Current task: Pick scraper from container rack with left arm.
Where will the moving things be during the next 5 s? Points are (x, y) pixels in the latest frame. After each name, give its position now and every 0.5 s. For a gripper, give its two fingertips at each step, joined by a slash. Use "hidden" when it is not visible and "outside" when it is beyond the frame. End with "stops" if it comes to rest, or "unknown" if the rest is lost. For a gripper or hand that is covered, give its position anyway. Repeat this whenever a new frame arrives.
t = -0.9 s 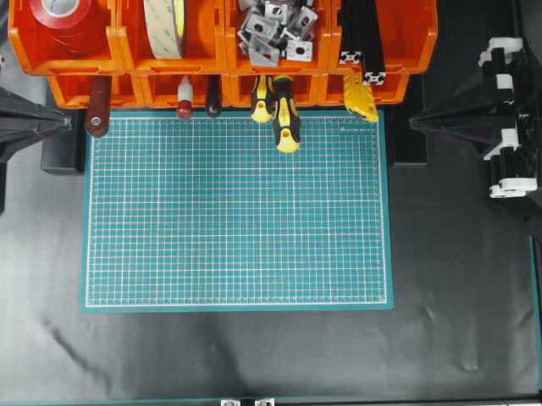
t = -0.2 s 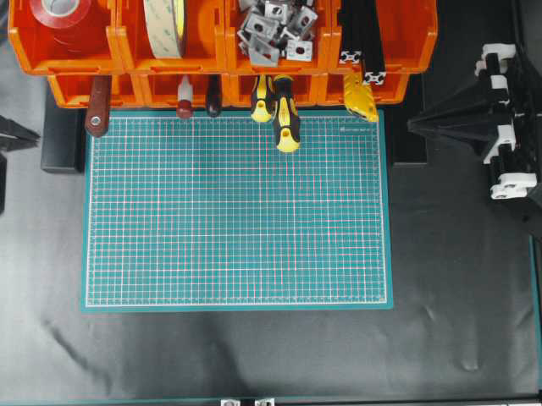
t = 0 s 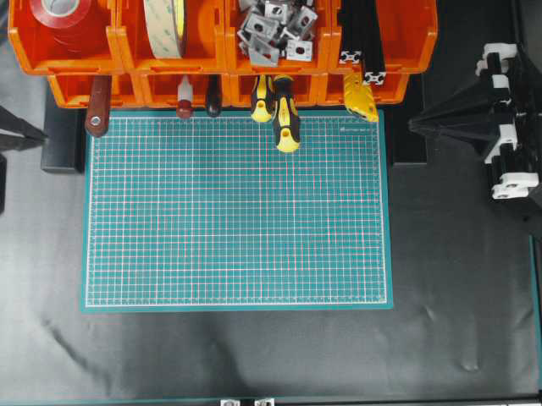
scraper with brown wooden handle: (101, 76) (101, 76) (101, 76) (101, 76) (101, 76) (101, 76) (101, 76) (101, 76) (98, 74) (89, 128) (134, 194)
robot's left gripper: (47, 130)/(45, 137) (46, 97)/(45, 104) (69, 134)/(71, 140) (100, 164)/(101, 169) (100, 150)/(105, 174) (98, 93)/(109, 153) (95, 90)/(104, 150) (101, 100)/(107, 139) (96, 98)/(101, 121) (74, 156)/(78, 175) (88, 246)/(86, 260)
robot's right gripper: (413, 128)/(412, 118) (416, 133)/(415, 123) (416, 132)/(415, 123) (417, 132)/(416, 123) (417, 132)/(416, 123) (418, 132)/(417, 122) (419, 131)/(418, 122) (419, 131)/(418, 121) (425, 129)/(424, 119) (427, 126)/(426, 117) (429, 126)/(428, 116)

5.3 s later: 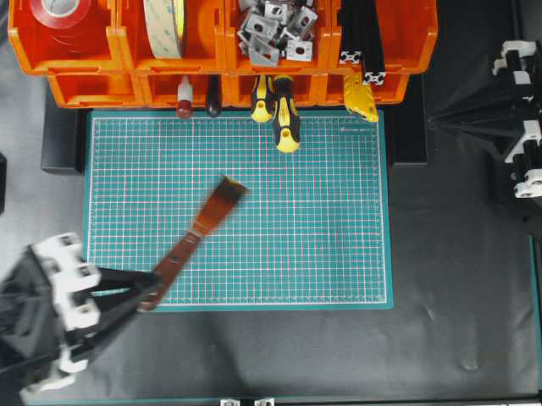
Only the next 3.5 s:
scraper with brown wooden handle: (196, 239) (261, 193) (266, 179) (264, 181) (256, 193) (250, 194) (241, 197) (232, 199)
robot's left gripper: (152, 278)/(148, 294) (243, 217)/(236, 231) (253, 204)/(245, 217) (253, 204)/(244, 218) (249, 189)/(231, 243) (209, 189)/(224, 249) (183, 184)/(208, 236) (96, 170)/(96, 237)
robot's right gripper: (432, 125)/(431, 115) (437, 126)/(436, 116) (439, 125)/(437, 116) (439, 125)/(438, 115) (440, 125)/(438, 115) (439, 126)/(438, 116) (440, 125)/(439, 116) (454, 119)/(453, 109)

